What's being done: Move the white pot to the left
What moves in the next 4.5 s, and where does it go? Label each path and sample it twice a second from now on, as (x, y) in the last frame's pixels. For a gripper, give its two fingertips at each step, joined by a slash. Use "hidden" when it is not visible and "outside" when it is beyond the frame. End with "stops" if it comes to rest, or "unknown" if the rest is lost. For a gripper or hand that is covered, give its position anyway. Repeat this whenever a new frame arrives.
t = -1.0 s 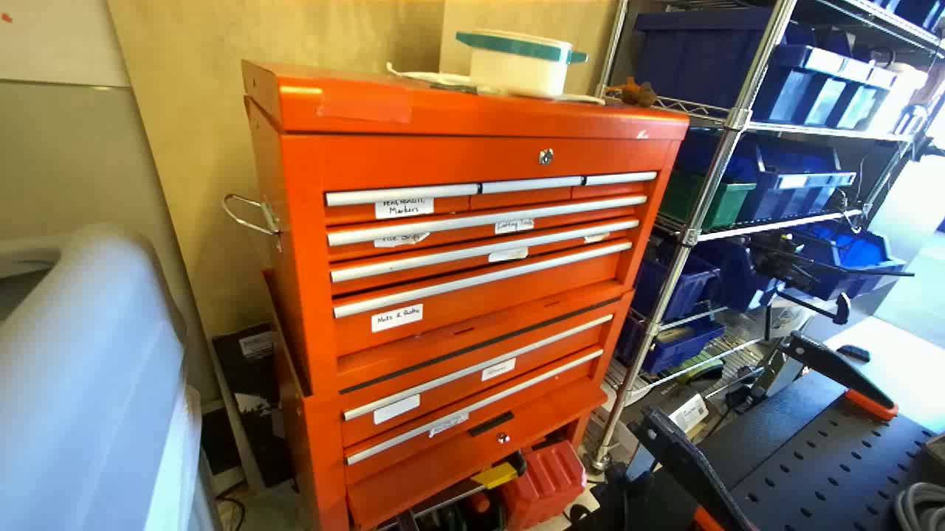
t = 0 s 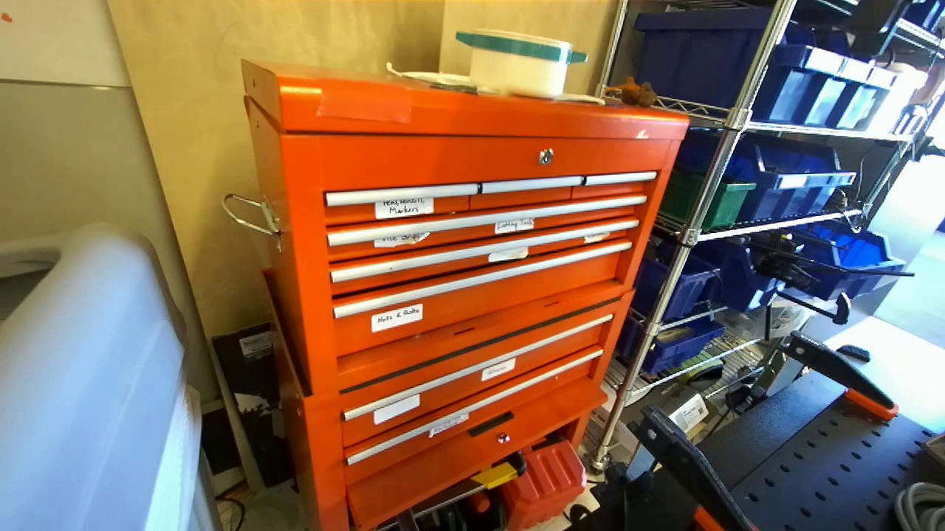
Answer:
white pot with teal rim: (520, 65) (520, 65) (520, 65) (520, 65) (507, 52) (488, 32) (469, 13) (403, 3) (358, 25) (347, 38)
black robot gripper: outside outside outside (467, 44)/(511, 37) (454, 36)/(497, 28) (434, 24)/(476, 16) (414, 12)/(454, 3) outside outside outside

